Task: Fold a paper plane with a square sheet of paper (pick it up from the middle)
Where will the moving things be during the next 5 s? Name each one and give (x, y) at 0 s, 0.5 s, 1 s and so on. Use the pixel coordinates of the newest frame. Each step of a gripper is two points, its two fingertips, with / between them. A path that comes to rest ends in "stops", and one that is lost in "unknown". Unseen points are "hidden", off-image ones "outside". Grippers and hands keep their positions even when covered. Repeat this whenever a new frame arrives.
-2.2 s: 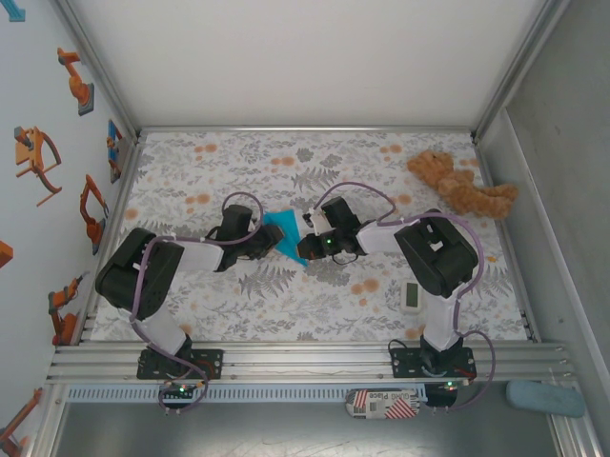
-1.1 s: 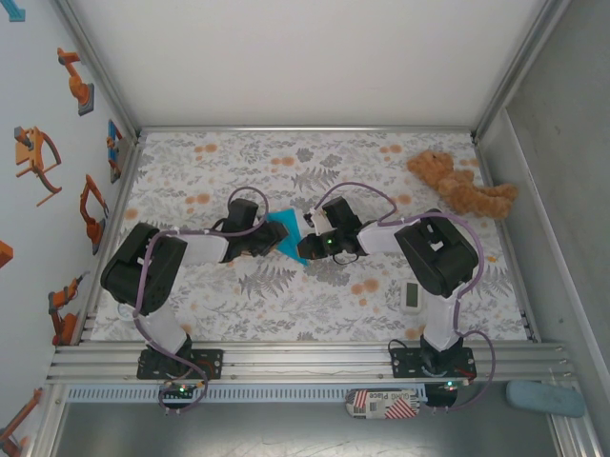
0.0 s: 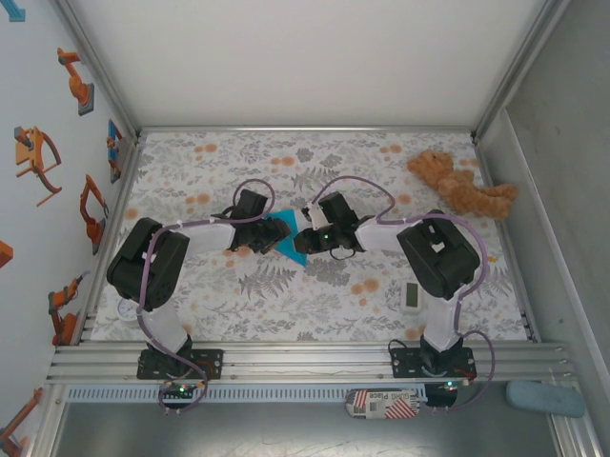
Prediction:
robot's left gripper: (277, 243)/(288, 236) (277, 243)/(287, 236) (271, 245)/(279, 240) (268, 242)/(272, 240) (271, 242)/(275, 239) (272, 242)/(276, 239) (272, 242)/(276, 239) (272, 242)/(276, 239) (266, 239)/(270, 235) (270, 241)/(276, 236) (283, 240)/(290, 235)

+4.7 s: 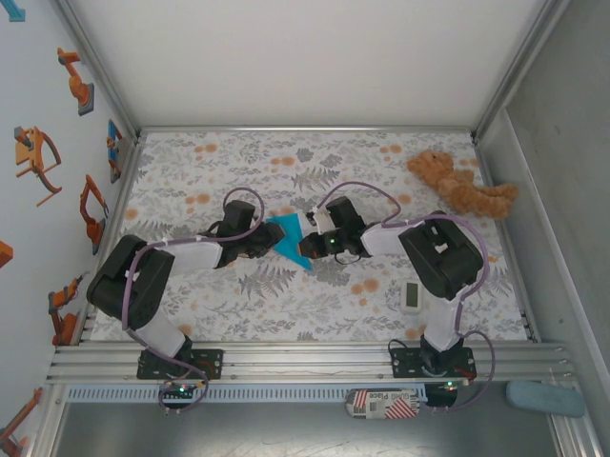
robot's right gripper: (297, 250)/(298, 250) (296, 247)/(296, 247) (296, 250)/(297, 250) (297, 251)/(298, 251) (296, 251)/(298, 251) (298, 248)/(303, 248) (307, 243)/(310, 243) (298, 254)/(300, 254) (299, 258)/(301, 258) stops

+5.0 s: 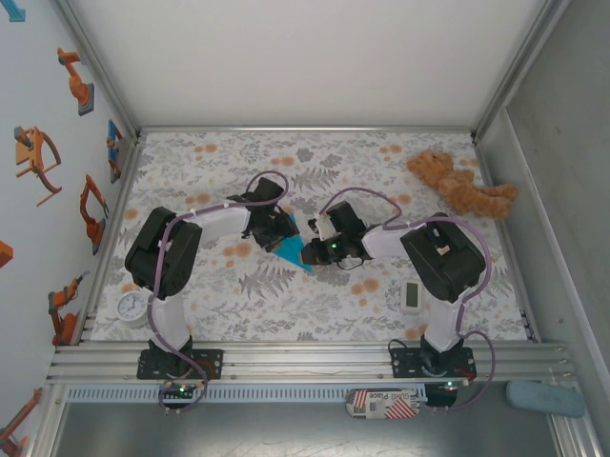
robot's left gripper: (280, 247)/(294, 239) (281, 246)/(295, 238) (282, 223)/(295, 216) (295, 234)/(297, 233) stops
robot's right gripper: (300, 259)/(301, 259) (301, 260)/(303, 260) (302, 260)/(303, 260) (301, 260)/(302, 260) (302, 260)/(302, 260) (302, 260)/(302, 260) (302, 260)/(302, 260) (302, 260)/(302, 260) (301, 259)/(302, 259) (294, 247)/(295, 247) (292, 253)/(292, 253)

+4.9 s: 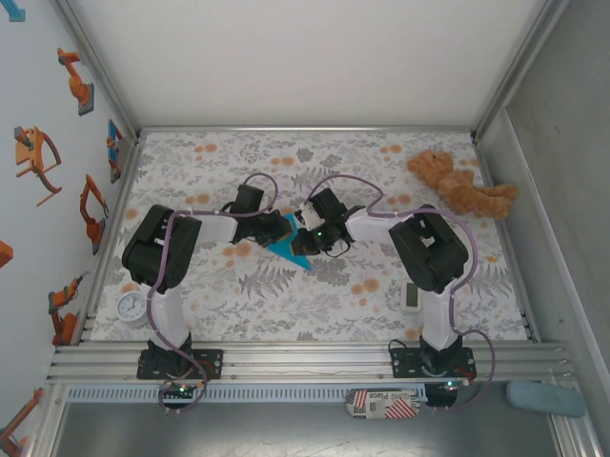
robot's right gripper: (292, 252)/(292, 252) (294, 256)/(294, 256) (294, 256)/(294, 256) (294, 252)/(294, 252) (298, 253)/(298, 253) (300, 256)/(300, 256) (304, 263)/(305, 263) (303, 257)/(303, 257) (299, 256)/(299, 256) (306, 267)/(306, 267) (313, 268)/(314, 268)

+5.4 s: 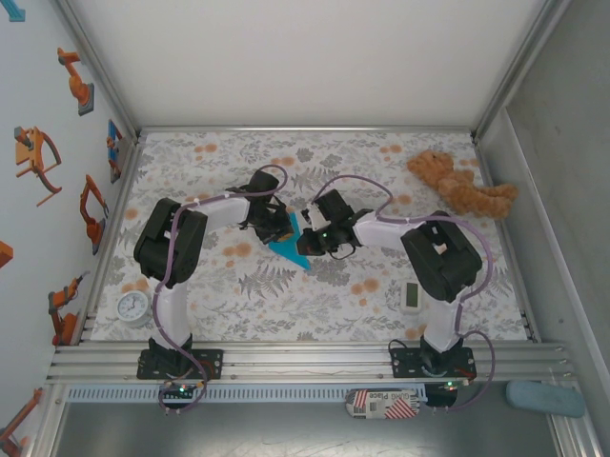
robot's left gripper: (289, 238)/(291, 237) (291, 236)/(294, 235) (295, 241)/(296, 240) (287, 234)/(289, 233) (265, 217)/(267, 216) (269, 210)/(270, 209) (285, 223)/(287, 222) (266, 213)/(268, 212) (250, 200)/(255, 197) (247, 218)/(261, 208) (241, 218)/(259, 204)
robot's right gripper: (297, 251)/(297, 251) (299, 257)/(299, 257) (299, 257)/(299, 257) (300, 258)/(300, 258) (300, 258)/(300, 258) (300, 258)/(301, 258) (300, 258)/(301, 258) (300, 257)/(300, 257) (298, 250)/(298, 250) (297, 229)/(305, 229) (291, 230)/(292, 230)

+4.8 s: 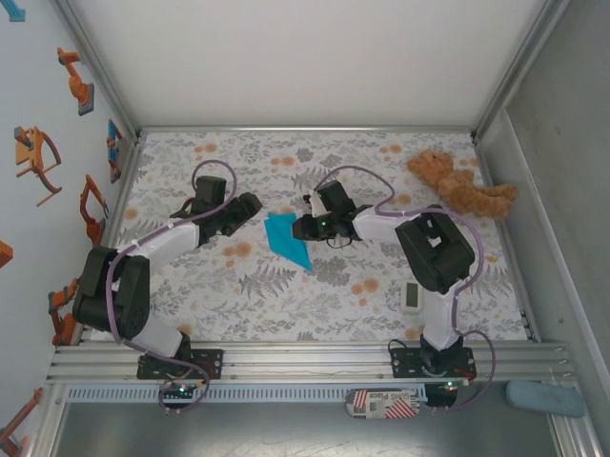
blue folded paper plane: (288, 238) (286, 231) (282, 179) (278, 168) (277, 166) (274, 170) (272, 174) (260, 184) (243, 195) hidden hidden
robot's left gripper: (242, 219)/(258, 206) (239, 212)/(259, 196) (270, 188)/(285, 180) (281, 185)/(289, 181) (286, 184)/(291, 182) (287, 181)/(290, 179) (286, 183)/(287, 183) (268, 185)/(271, 185) (253, 207)/(255, 208) (256, 220)/(259, 222) (264, 225)/(272, 229)
robot's right gripper: (292, 233)/(298, 233) (293, 217)/(293, 217) (293, 169)/(293, 169) (291, 160)/(291, 160) (292, 156)/(292, 156) (292, 157)/(292, 157) (305, 162)/(306, 166) (334, 170)/(341, 175) (349, 176)/(360, 180) (355, 180)/(365, 185) (352, 184)/(362, 189)

